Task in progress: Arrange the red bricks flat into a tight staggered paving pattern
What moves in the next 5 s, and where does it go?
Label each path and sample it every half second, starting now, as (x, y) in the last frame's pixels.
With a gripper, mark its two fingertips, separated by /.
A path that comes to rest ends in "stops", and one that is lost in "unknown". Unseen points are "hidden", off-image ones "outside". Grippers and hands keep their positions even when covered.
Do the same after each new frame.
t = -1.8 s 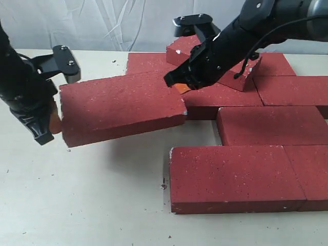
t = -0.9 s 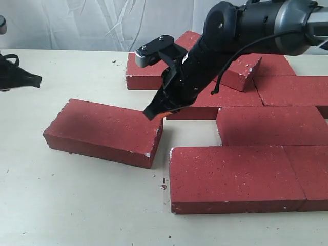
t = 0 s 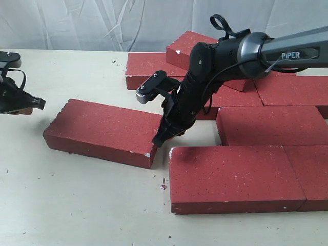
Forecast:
red brick: (104, 132) (105, 134) (107, 135) (110, 136) (111, 137) (111, 137) (112, 136) (114, 134) (114, 134) (116, 134) (118, 134)
robot's left gripper: (30, 111)/(31, 111) (56, 121)/(56, 122) (58, 130)/(58, 130) (59, 131)/(59, 131) (57, 132)/(58, 132) (57, 131)/(58, 131) (65, 125)/(65, 125) (65, 125)/(65, 125) (65, 126)/(65, 126) (43, 112)/(43, 112) (66, 120)/(67, 120)
robot's right gripper: (165, 137)/(165, 137) (162, 126)/(162, 126) (166, 126)/(166, 126) (170, 124)/(170, 124) (180, 123)/(180, 123) (144, 173)/(144, 173) (147, 162)/(147, 162) (148, 157)/(148, 157) (146, 152)/(146, 152) (195, 106)/(195, 106) (201, 105)/(201, 105)

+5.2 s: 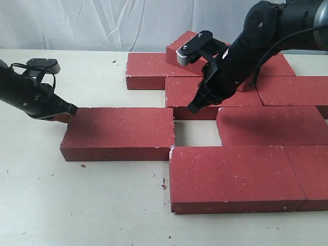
red brick: (118, 134) (136, 134) (159, 134) (165, 134) (170, 133) stops
robot's left gripper: (71, 120)/(71, 120) (83, 120)/(83, 120) (104, 121)/(104, 121) (117, 120)/(118, 120) (121, 125)/(122, 125) (103, 118)/(103, 118) (102, 128)/(102, 128) (118, 131)/(118, 131) (106, 127)/(106, 127) (82, 55)/(82, 55) (119, 27)/(119, 27)
robot's right gripper: (200, 103)/(200, 103) (199, 104)/(199, 104) (199, 104)/(199, 104) (199, 104)/(199, 104) (199, 104)/(199, 104) (199, 104)/(199, 104) (196, 104)/(196, 104) (199, 106)/(199, 106) (200, 109)/(200, 109) (196, 81)/(196, 81) (273, 32)/(273, 32)

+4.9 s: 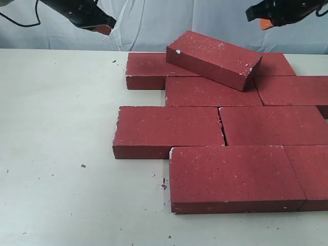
red brick: (213, 59) (213, 59) (213, 59) (207, 62) (201, 65) (198, 67) (198, 67) (191, 71) (180, 74) (169, 76) (165, 78)
robot's left gripper: (109, 30)/(109, 30) (146, 24)/(146, 24) (139, 28)/(139, 28) (117, 48)/(117, 48) (112, 37)/(112, 37) (104, 32)/(104, 32) (137, 43)/(137, 43) (146, 51)/(147, 51) (112, 13)/(113, 13) (106, 40)/(106, 40) (121, 44)/(122, 44)
robot's right gripper: (261, 26)/(261, 26) (271, 72)/(271, 72) (268, 41)/(268, 41) (248, 40)/(248, 40) (227, 46)/(227, 46) (208, 15)/(208, 15) (218, 42)/(218, 42) (206, 53)/(206, 53) (203, 35)/(203, 35) (222, 50)/(222, 50) (210, 103)/(210, 103)

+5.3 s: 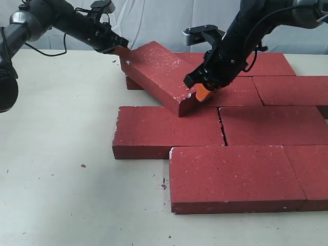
red brick: (166, 78) (161, 69) (156, 60) (152, 51) (114, 42) (67, 65) (50, 97) (57, 108) (59, 111) stops
robot's left gripper: (129, 53)/(129, 53) (106, 36)/(106, 36) (126, 58)/(126, 58) (112, 28)/(112, 28) (71, 30)/(71, 30) (15, 63)/(15, 63) outside outside outside outside (10, 101)/(10, 101)
robot's right gripper: (199, 98)/(199, 98) (207, 71)/(207, 71) (204, 103)/(204, 103) (195, 73)/(195, 73) (164, 51)/(164, 51) (124, 65)/(124, 65) (102, 94)/(102, 94) (129, 99)/(129, 99) (111, 97)/(111, 97) (83, 127)/(83, 127) (88, 125)/(88, 125)

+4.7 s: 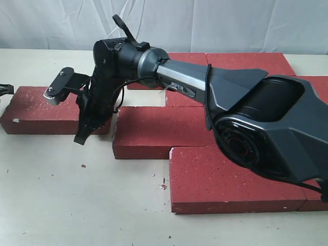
red brick: (58, 110) (63, 108) (67, 104) (69, 101) (71, 101) (73, 100) (78, 99) (82, 99) stops
robot's left gripper: outside (20, 95)/(20, 95) (24, 91)/(24, 91) (20, 92)/(20, 92) (28, 97)/(28, 97) (36, 93)/(36, 93) (38, 92)/(38, 92) (41, 92)/(41, 92) (30, 95)/(30, 94) (12, 89)/(12, 89) (21, 100)/(21, 100)
robot's right gripper: (86, 130)/(86, 130) (87, 123)/(87, 123) (89, 114)/(89, 114) (107, 77)/(107, 77) (125, 91)/(125, 91) (126, 91)/(126, 91) (127, 90)/(127, 90) (139, 93)/(139, 93) (166, 80)/(166, 80) (193, 89)/(193, 89) (197, 86)/(197, 86)

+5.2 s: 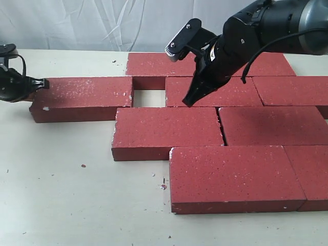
red brick: (83, 99) (96, 98) (109, 97) (117, 97) stops
robot's left gripper: (37, 97)/(37, 97) (58, 96)/(58, 96) (76, 96)/(76, 96) (75, 95)/(75, 95) (72, 95)/(72, 95) (59, 90)/(59, 90) (63, 72)/(63, 73) (2, 46)/(3, 47) outside outside outside
robot's right gripper: (200, 85)/(200, 85) (198, 83)/(198, 83) (197, 81)/(197, 81) (197, 81)/(197, 81) (197, 82)/(197, 82) (187, 78)/(187, 78) (225, 80)/(225, 80) outside outside outside outside

